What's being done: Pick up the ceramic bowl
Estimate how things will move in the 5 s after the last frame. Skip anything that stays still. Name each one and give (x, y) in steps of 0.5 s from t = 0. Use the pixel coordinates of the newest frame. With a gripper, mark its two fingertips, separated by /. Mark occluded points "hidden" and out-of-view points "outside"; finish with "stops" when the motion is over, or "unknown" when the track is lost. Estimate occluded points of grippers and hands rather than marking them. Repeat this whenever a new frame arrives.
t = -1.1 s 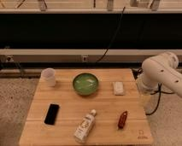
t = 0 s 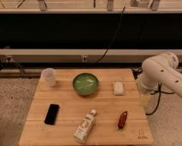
robot's right gripper: (141, 106)/(136, 85) (141, 106)/(136, 85) (132, 102)/(126, 82) (127, 99)/(120, 80) (122, 97)/(114, 79) (118, 95)/(108, 78) (113, 94)/(102, 78) (109, 93)/(97, 78) (105, 93)/(94, 78) (102, 94)/(90, 80) (100, 96)/(88, 83)

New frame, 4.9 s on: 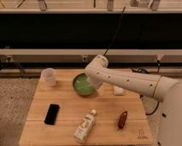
robot's right gripper: (101, 96)/(88, 83) (100, 98)/(87, 86) (100, 99)/(87, 87) (100, 99)/(87, 88) (100, 100)/(87, 88) (101, 100)/(87, 89) (101, 100)/(88, 89) (102, 100)/(88, 90) (102, 100)/(89, 90) (100, 98)/(93, 93) (97, 95)/(96, 94)

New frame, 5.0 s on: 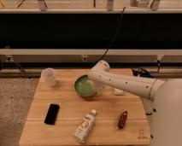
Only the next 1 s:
robot's right gripper: (97, 95)/(96, 94) (98, 91)/(97, 90) (99, 88)/(98, 87)

